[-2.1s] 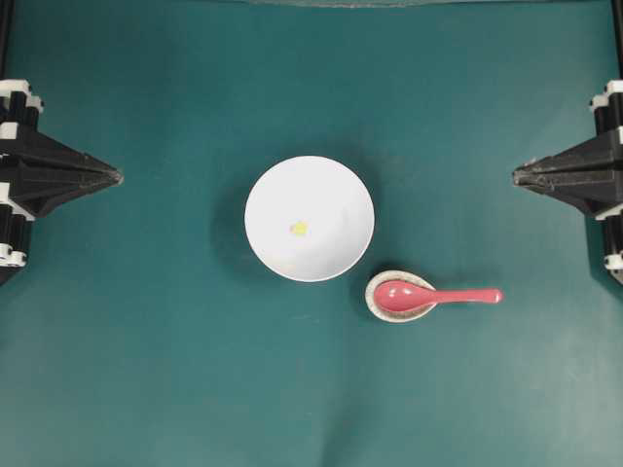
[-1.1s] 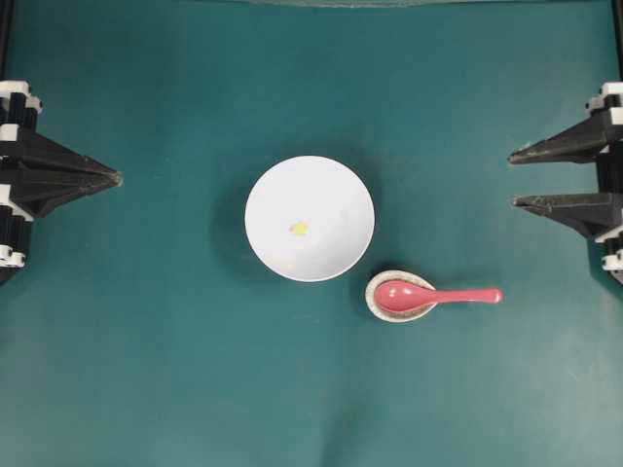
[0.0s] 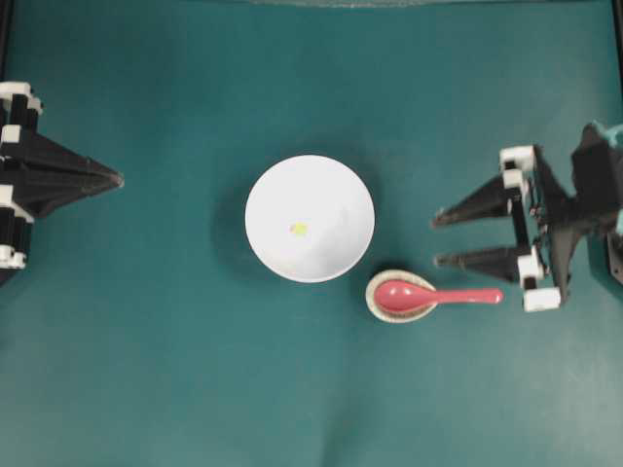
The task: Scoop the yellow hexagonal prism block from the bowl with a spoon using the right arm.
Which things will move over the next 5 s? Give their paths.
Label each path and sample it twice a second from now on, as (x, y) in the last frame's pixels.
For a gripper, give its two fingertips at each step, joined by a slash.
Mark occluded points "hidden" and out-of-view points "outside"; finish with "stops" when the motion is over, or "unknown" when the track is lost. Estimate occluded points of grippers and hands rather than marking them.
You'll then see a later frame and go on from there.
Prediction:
right gripper: (432, 222)/(435, 260) (441, 248)/(445, 281) (442, 282)/(448, 314) (436, 276)/(441, 308) (436, 276)/(439, 305) (438, 280)/(441, 304) stops

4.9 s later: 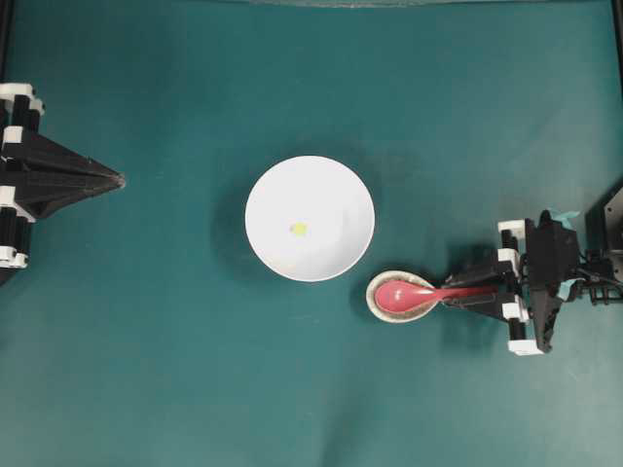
red spoon: (429, 295) (428, 294) (428, 294) (428, 294) (428, 294) (424, 292) (407, 276) (390, 258) (377, 237) (364, 217) (353, 211)
right gripper: (441, 285)/(442, 302) (442, 278)/(443, 303) (442, 278)/(443, 304) (441, 281)/(443, 306) (441, 282)/(443, 306) (438, 282)/(439, 299) (426, 266)/(426, 283) (413, 247)/(413, 264) (400, 227)/(399, 241) (387, 207)/(386, 219) (374, 202)/(373, 213)

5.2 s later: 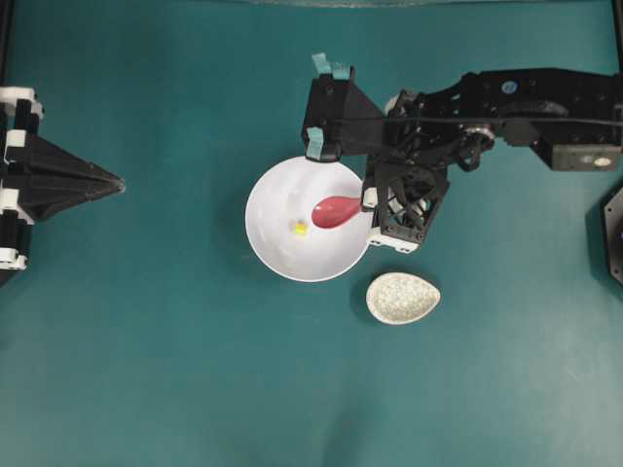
red spoon: (349, 208) (347, 215) (345, 222) (334, 223) (319, 221) (306, 218) (299, 214) (293, 204) (283, 173) (313, 150) (317, 150)
yellow hexagonal block: (301, 229) (301, 229) (301, 229) (292, 227) (278, 224) (264, 220) (262, 216) (260, 205) (257, 173) (294, 150) (296, 150)
right gripper: (368, 199)/(367, 210) (365, 206)/(364, 217) (363, 213)/(361, 223) (352, 214)/(351, 225) (338, 213)/(336, 224) (324, 209)/(322, 221) (317, 206)/(315, 218) (311, 196)/(310, 208) (313, 164)/(312, 180) (346, 140)/(344, 161) (350, 140)/(348, 161)

